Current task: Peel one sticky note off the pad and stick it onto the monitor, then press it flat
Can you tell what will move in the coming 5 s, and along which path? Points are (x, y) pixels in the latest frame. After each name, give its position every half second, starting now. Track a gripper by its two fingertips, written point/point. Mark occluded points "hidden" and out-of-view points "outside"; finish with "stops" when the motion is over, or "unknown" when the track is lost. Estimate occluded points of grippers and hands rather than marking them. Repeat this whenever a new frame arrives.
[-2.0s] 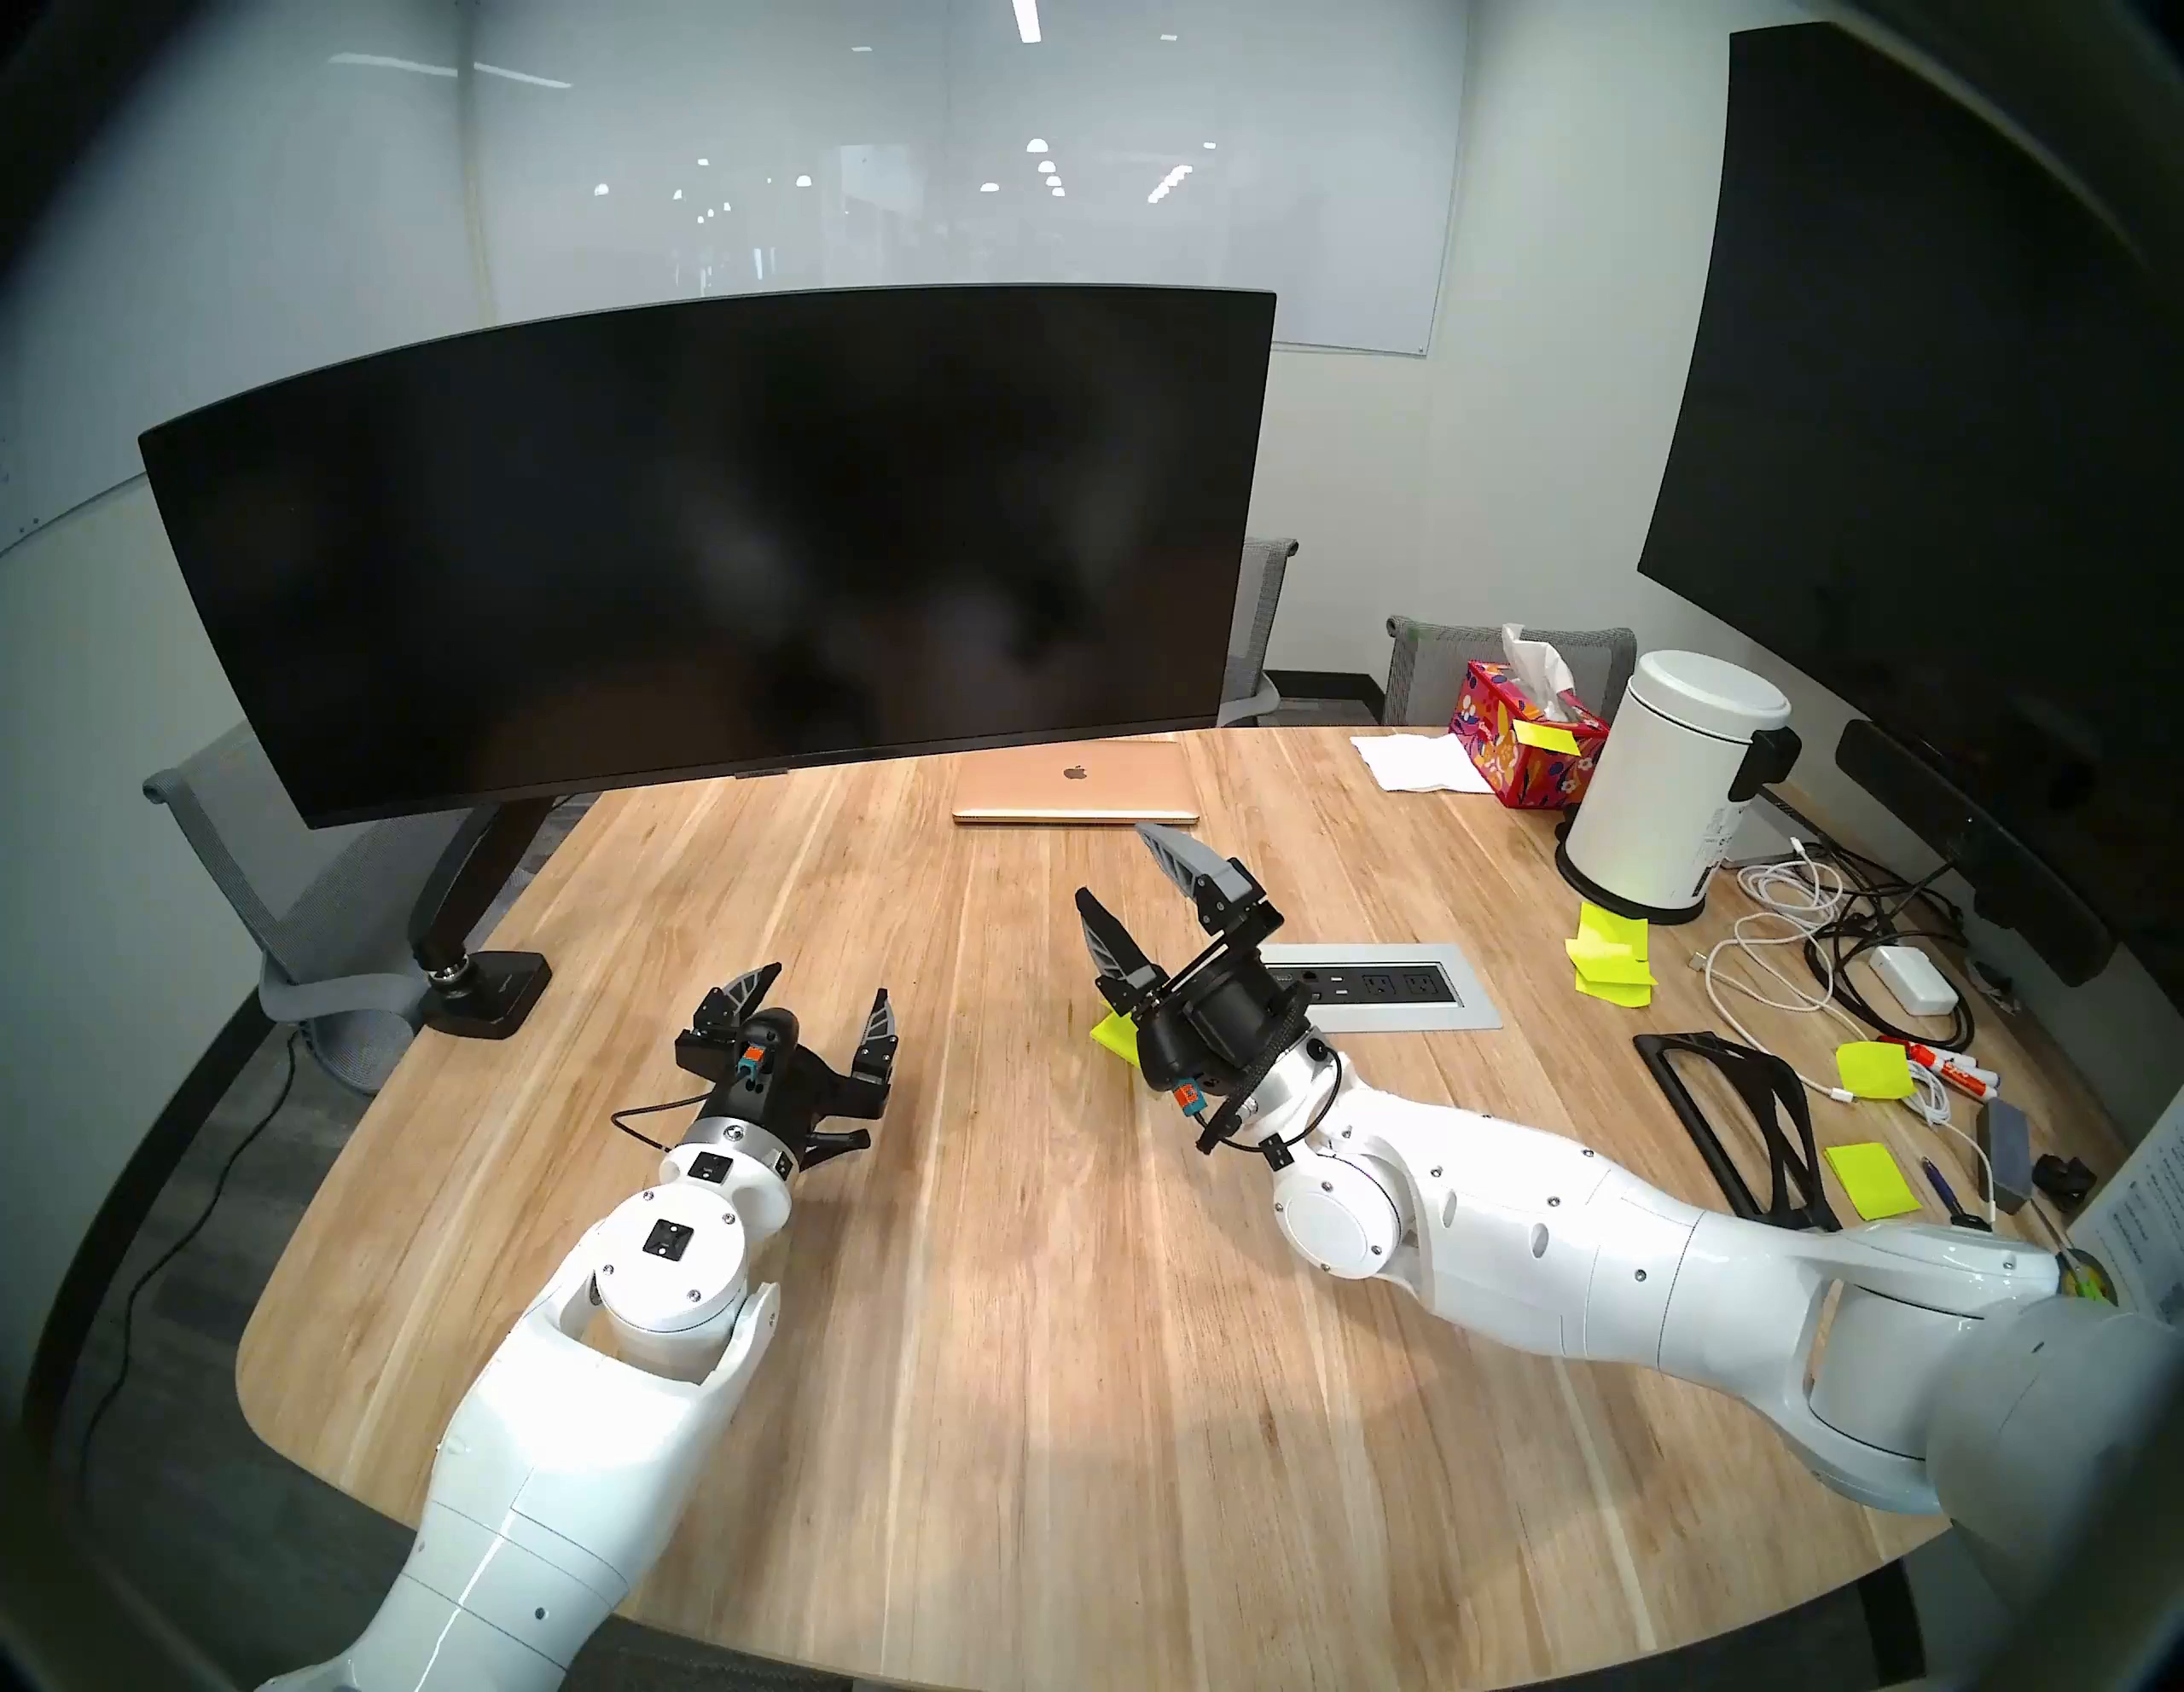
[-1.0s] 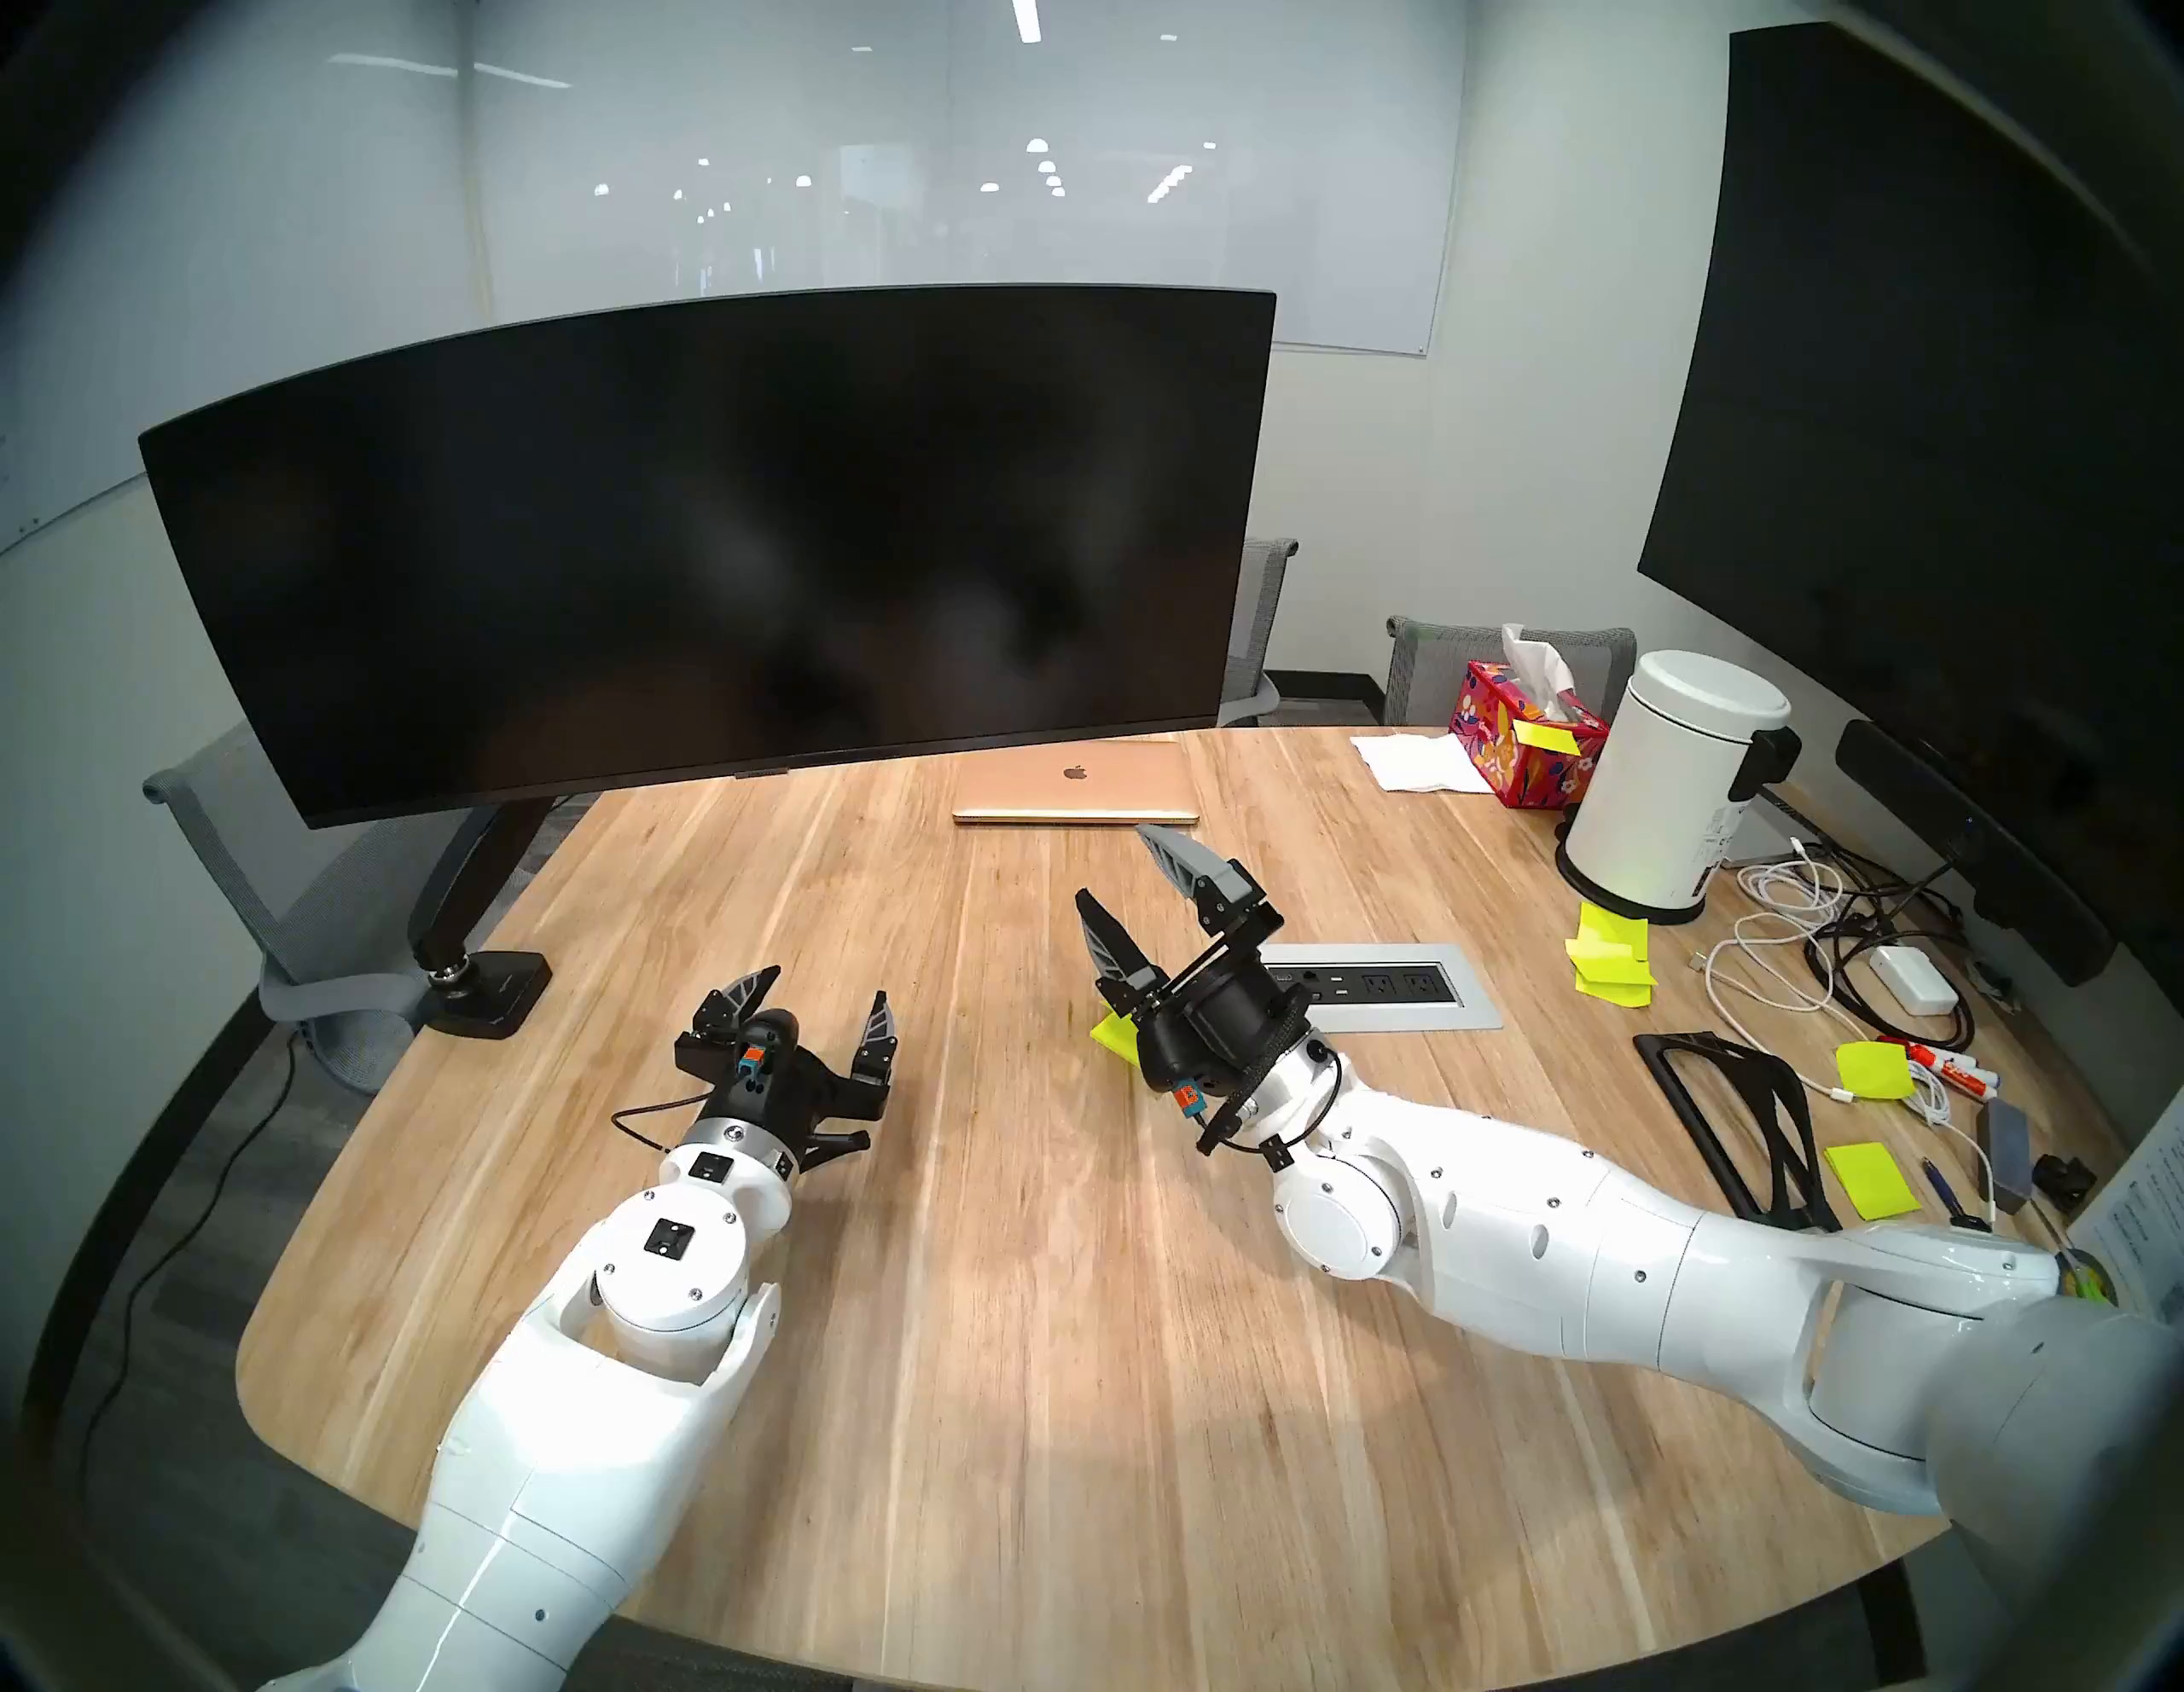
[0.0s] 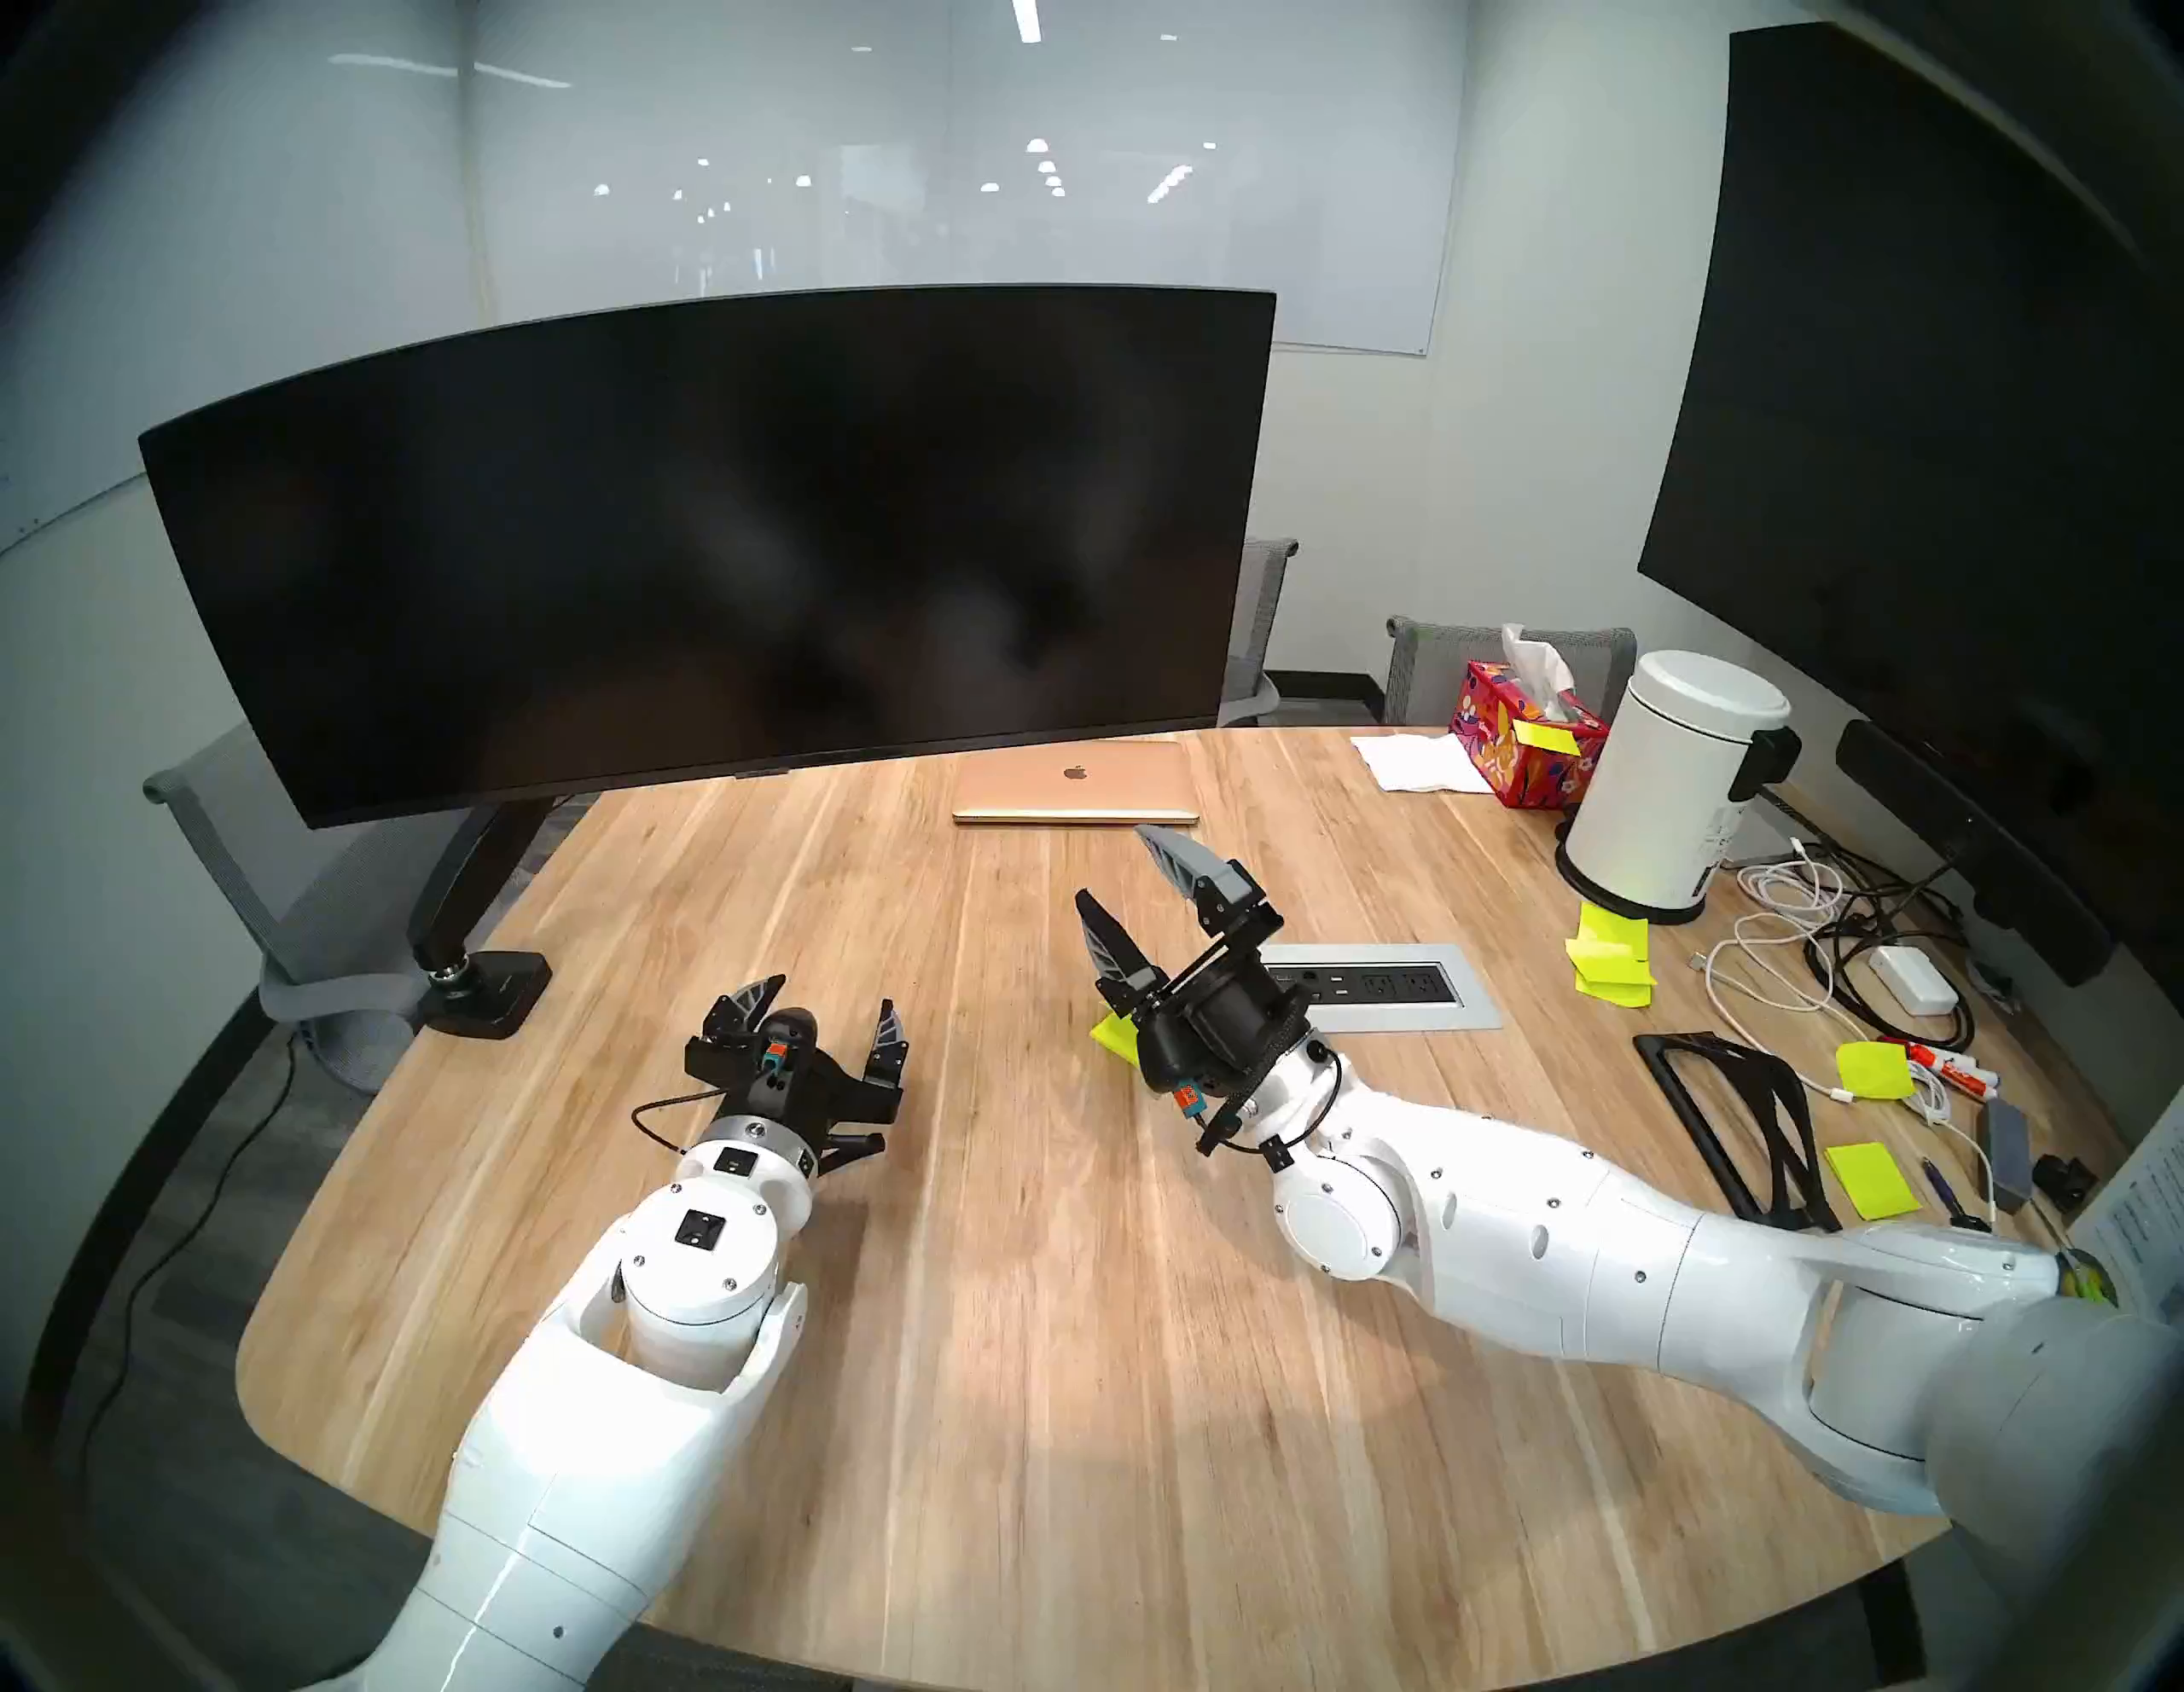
robot's left gripper: (787, 974)/(885, 998) (783, 969)/(881, 993) (822, 962)/(916, 1000) (810, 944)/(901, 993) (805, 967)/(890, 1020) (786, 971)/(868, 1029) (839, 972)/(912, 1044) (840, 958)/(913, 1028) (842, 965)/(907, 1040) (855, 943)/(920, 1019) (830, 940)/(898, 1013)

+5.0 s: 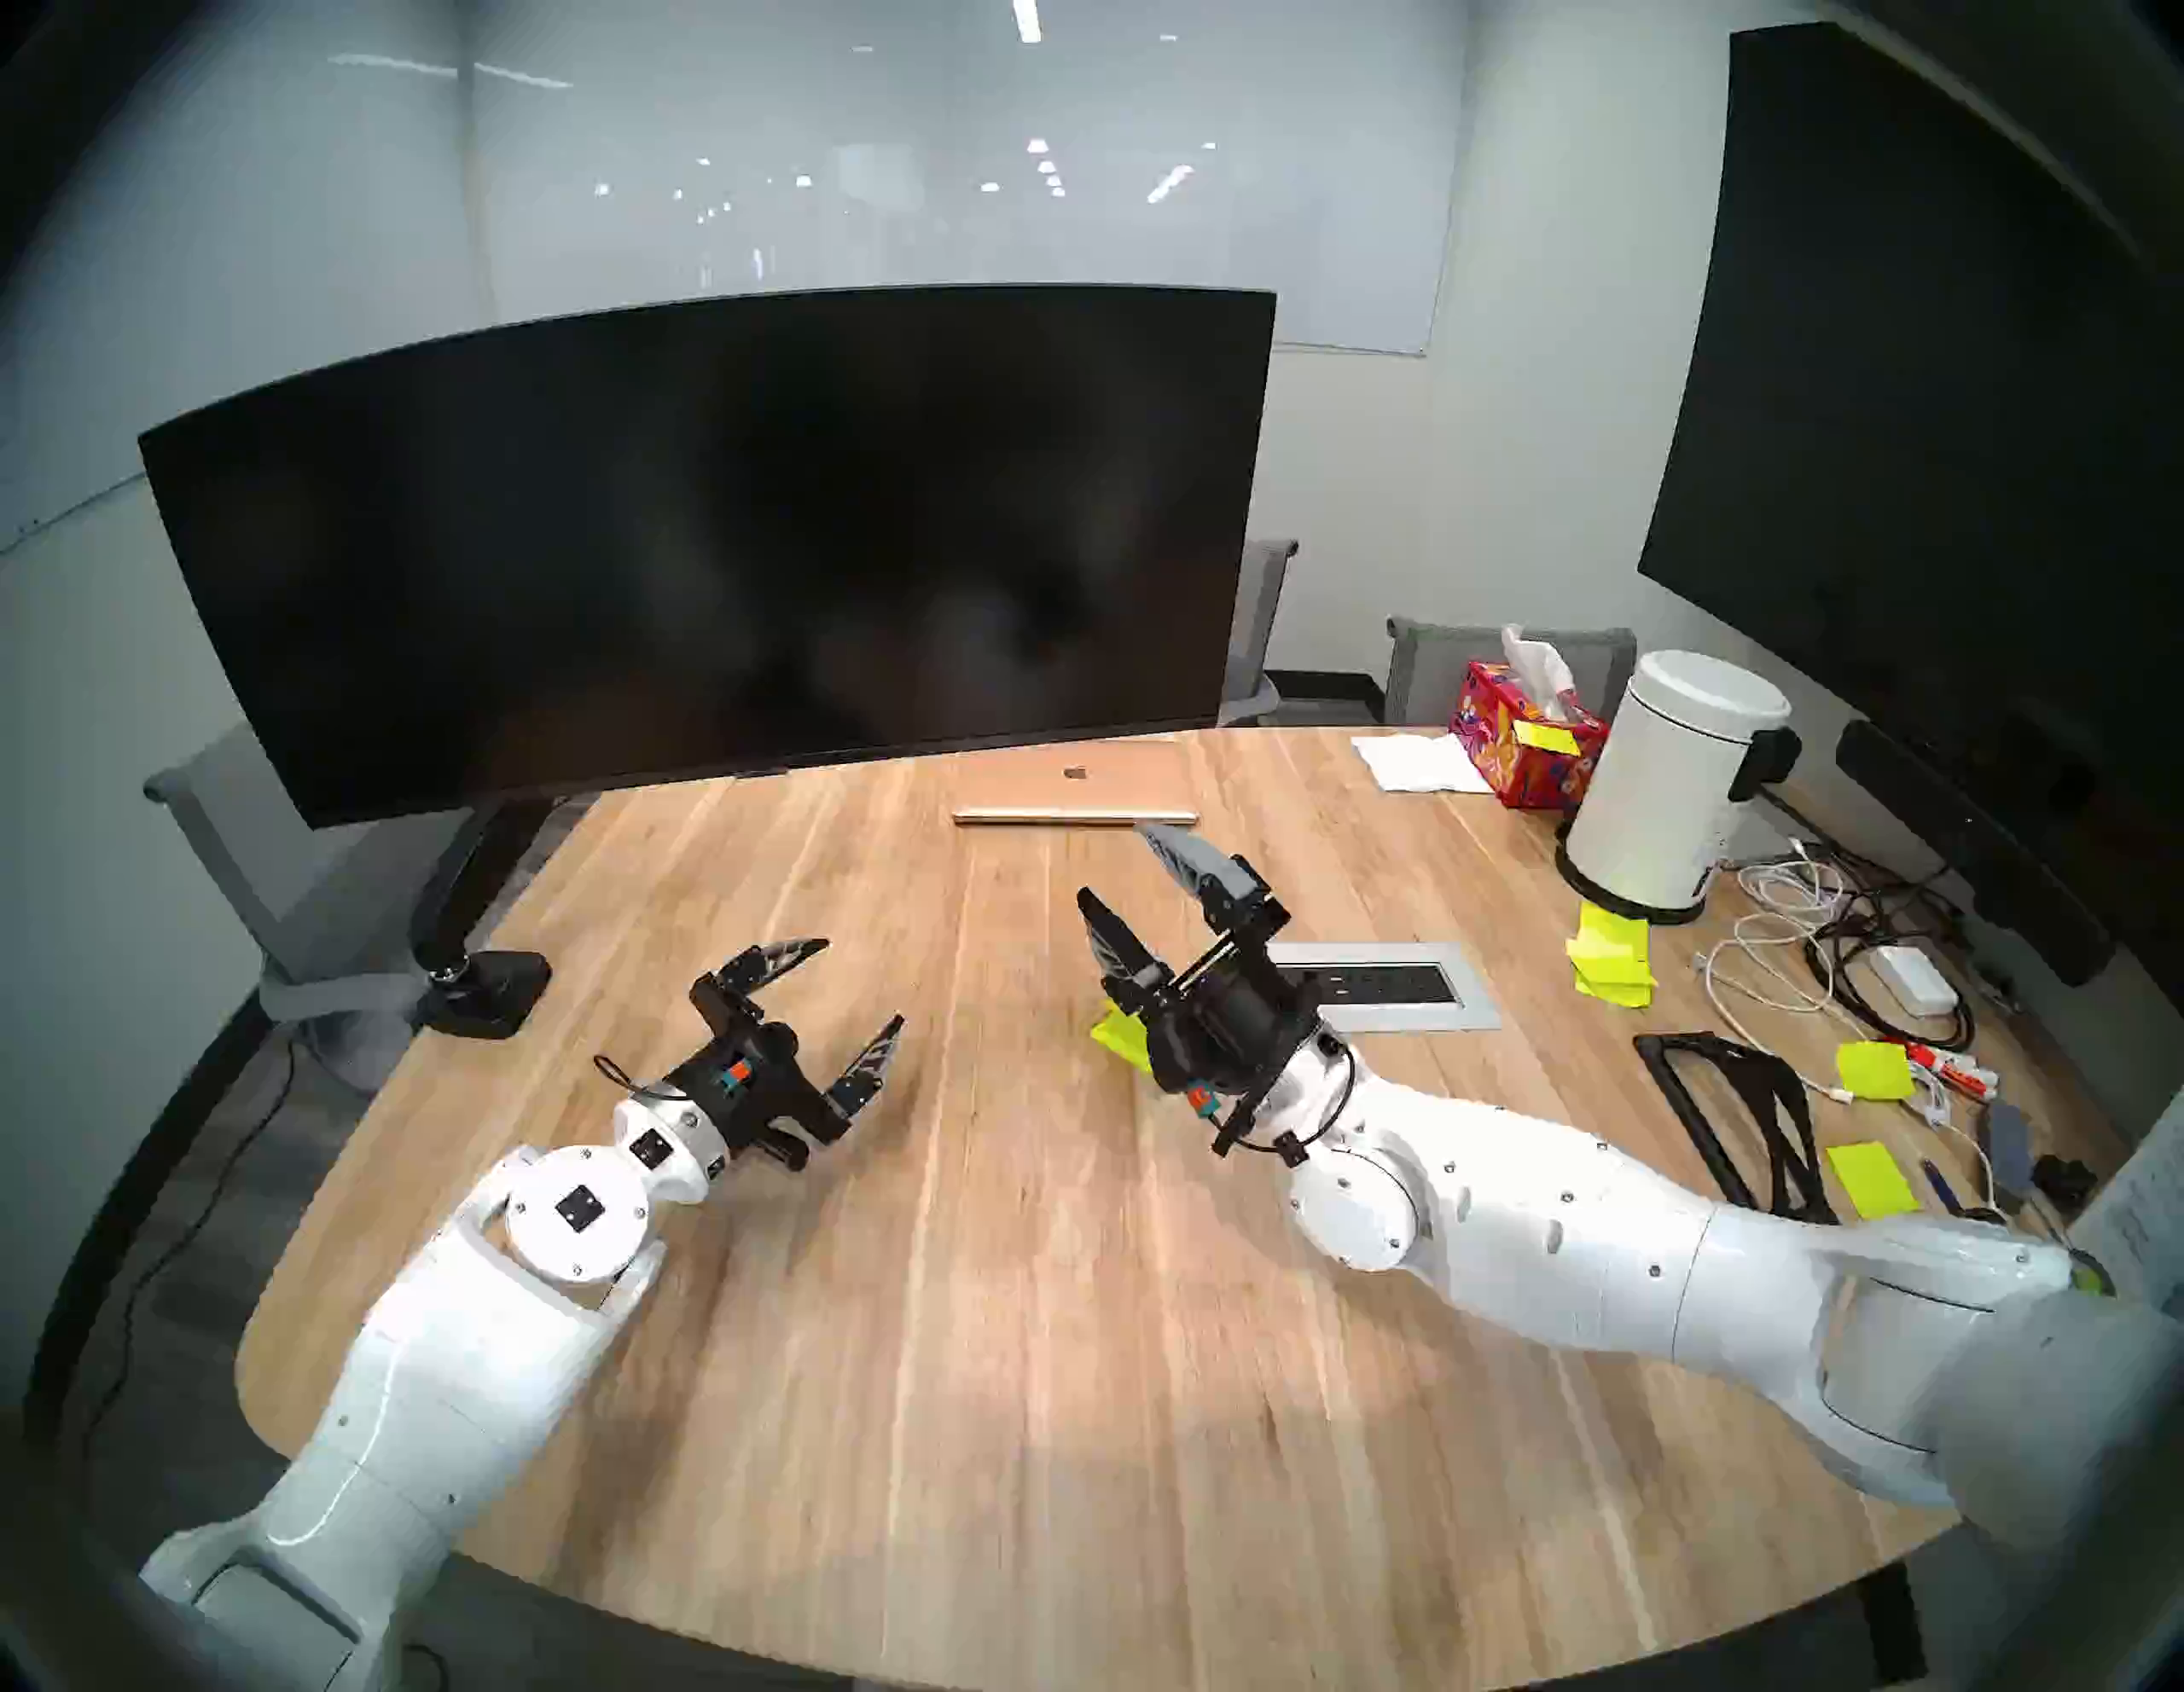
robot's left gripper: (830, 940)/(898, 1013) (858, 955)/(923, 1031) (901, 963)/(964, 1041) (909, 970)/(973, 1048) (903, 956)/(968, 1033) (895, 947)/(958, 1025) (920, 941)/(980, 1021) (917, 955)/(972, 1034) (937, 940)/(987, 1020) (961, 919)/(1010, 1000) (958, 908)/(1009, 989)
robot's right gripper: (1141, 821)/(1087, 886) (1215, 813)/(1155, 879) (1282, 830)/(1218, 898) (1303, 844)/(1243, 915) stops

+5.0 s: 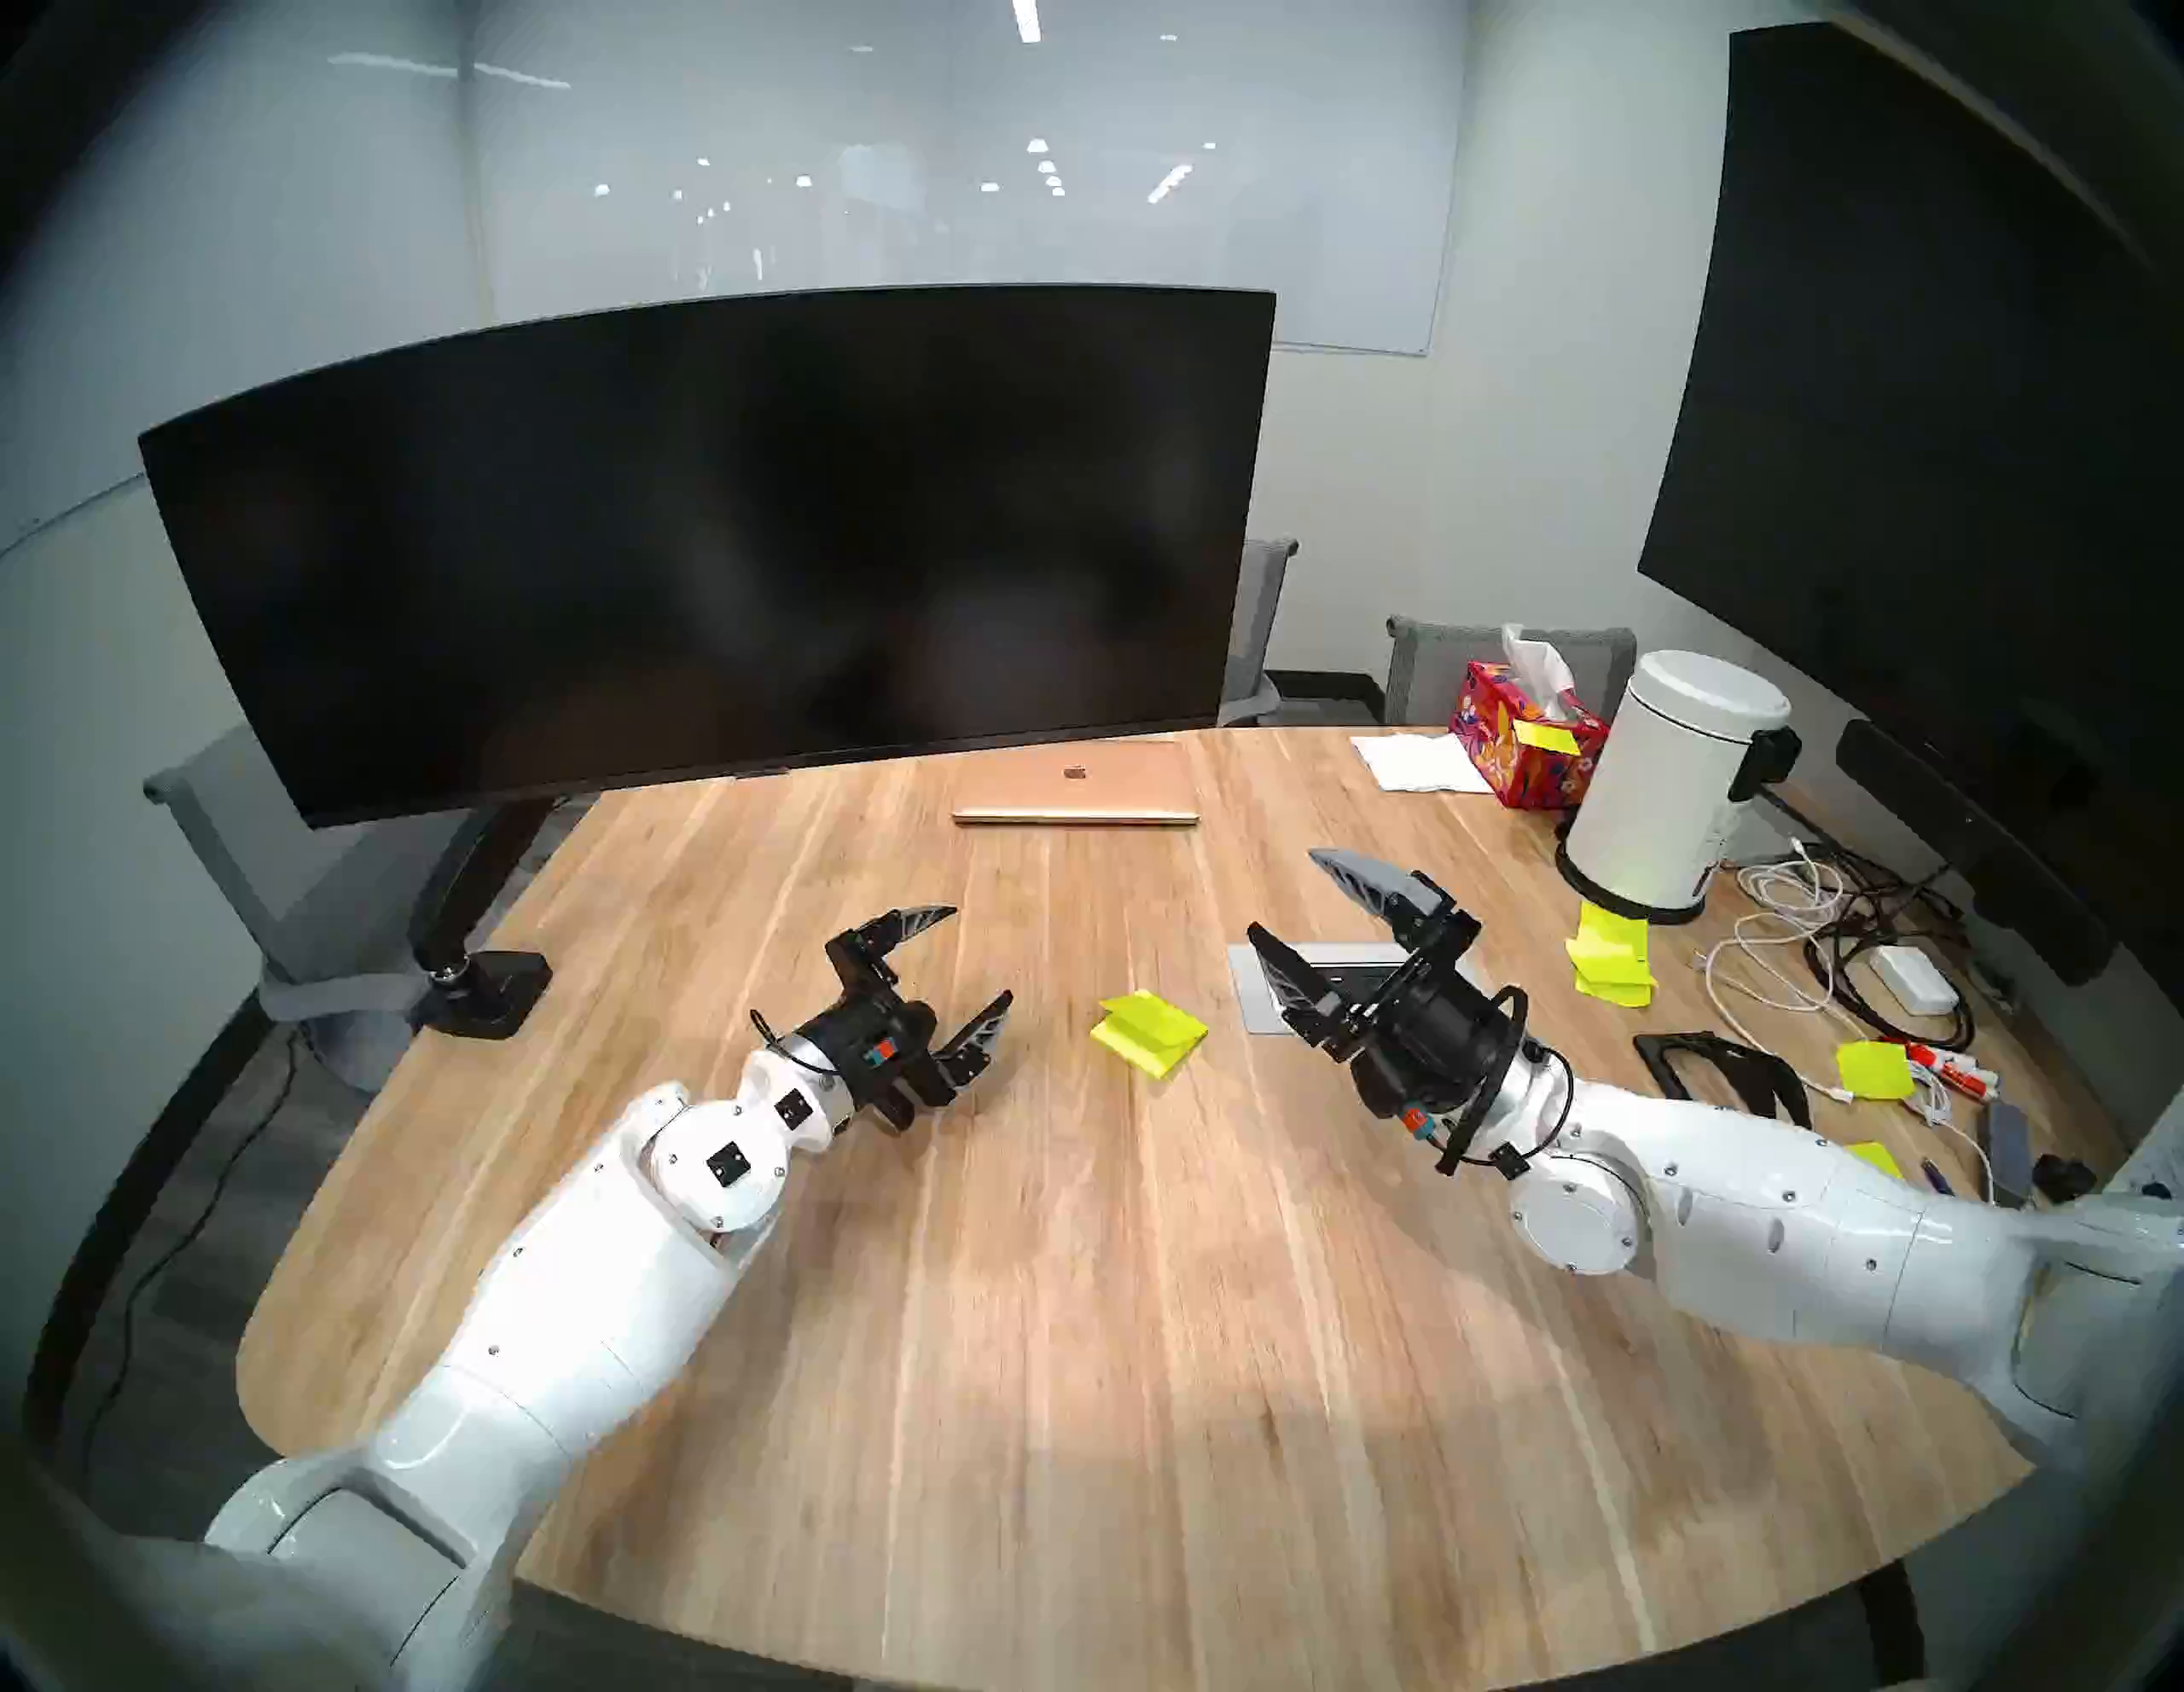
robot's left gripper: (958, 908)/(1009, 989) (957, 904)/(1008, 984) (987, 925)/(1036, 1007) (1050, 930)/(1092, 1016) (1051, 954)/(1084, 1043) (1089, 961)/(1114, 1051) (1094, 954)/(1119, 1043) (1122, 949)/(1141, 1037) (1142, 948)/(1154, 1036) (1143, 966)/(1150, 1048) (1140, 970)/(1147, 1040)

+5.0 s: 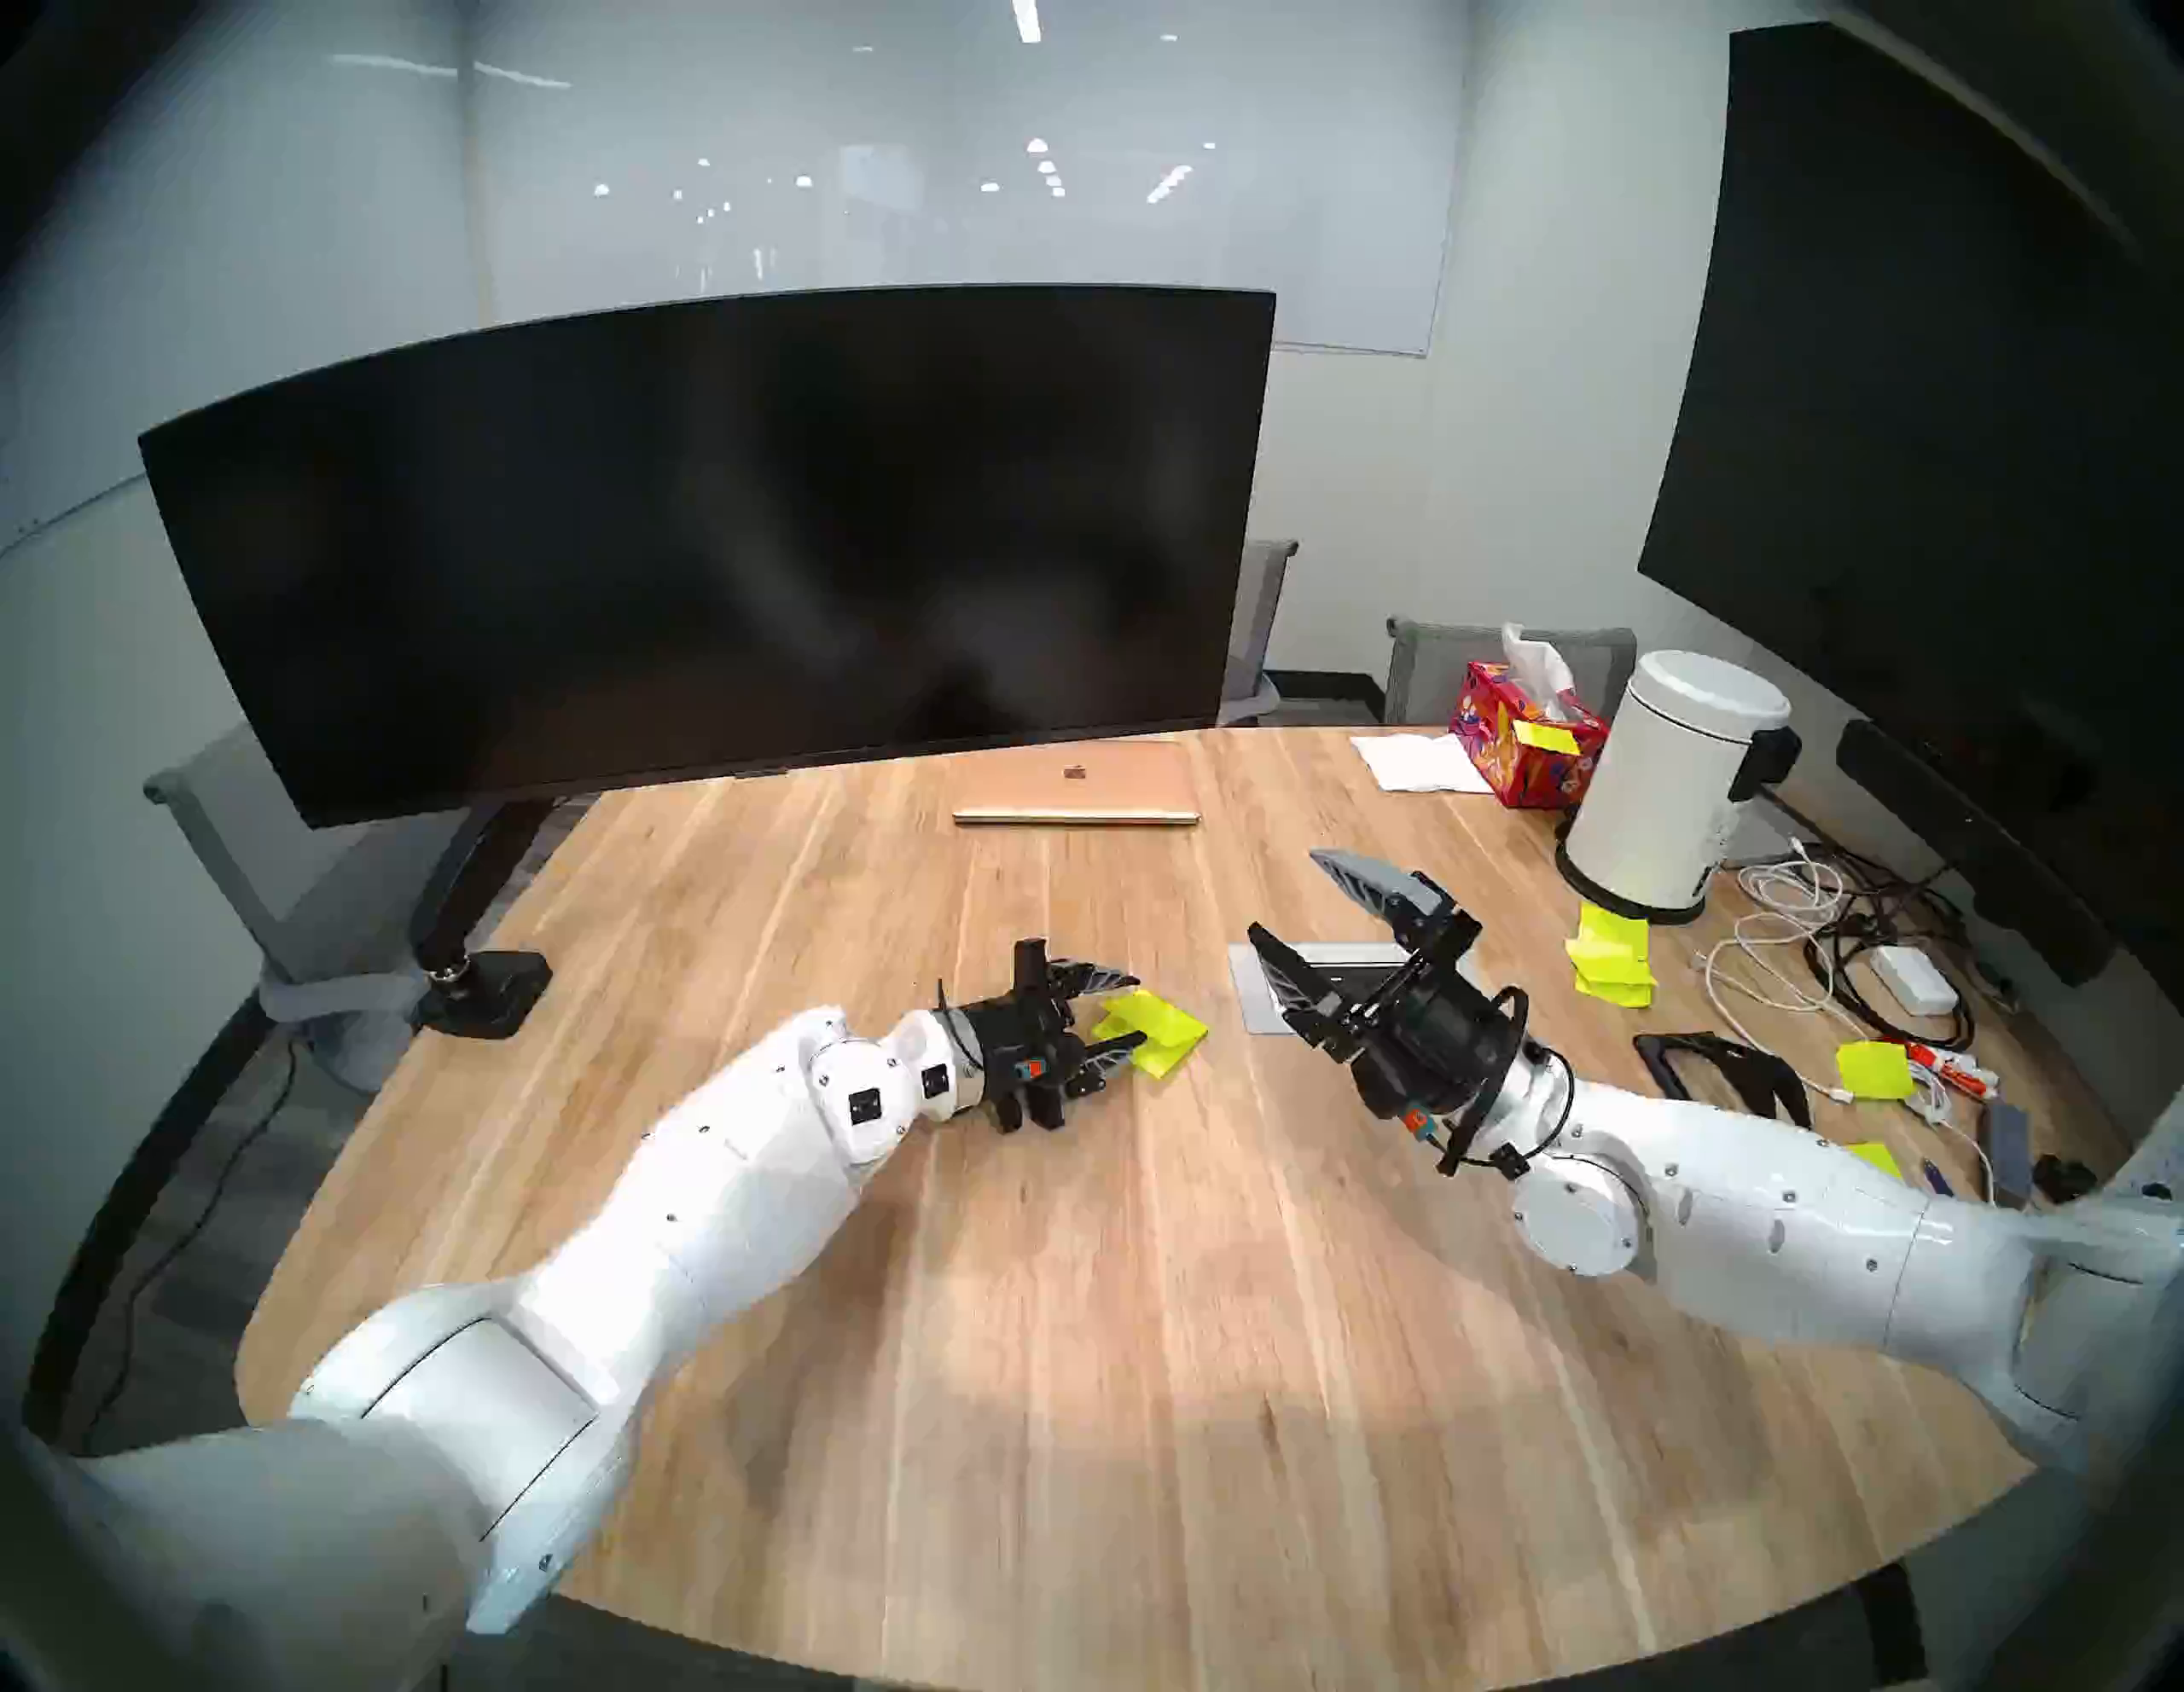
robot's left gripper: (1140, 970)/(1147, 1040) (1153, 992)/(1154, 1024) (1154, 1009)/(1155, 1012) (1147, 1007)/(1147, 1010) (1133, 1010)/(1133, 1014) (1119, 1020)/(1120, 1024) (1114, 1020)/(1115, 1023) (1125, 1018)/(1126, 1021) (1136, 1022)/(1137, 1025) (1113, 1017)/(1114, 1020) (1102, 1011)/(1103, 1014)
robot's right gripper: (1313, 850)/(1256, 921) (1313, 850)/(1256, 921) (1313, 850)/(1256, 921) (1313, 850)/(1257, 921) (1313, 850)/(1257, 921) (1313, 850)/(1256, 921) (1313, 850)/(1257, 921) (1313, 850)/(1257, 921) (1300, 845)/(1244, 917) (1233, 862)/(1190, 935) (1182, 907)/(1181, 910)

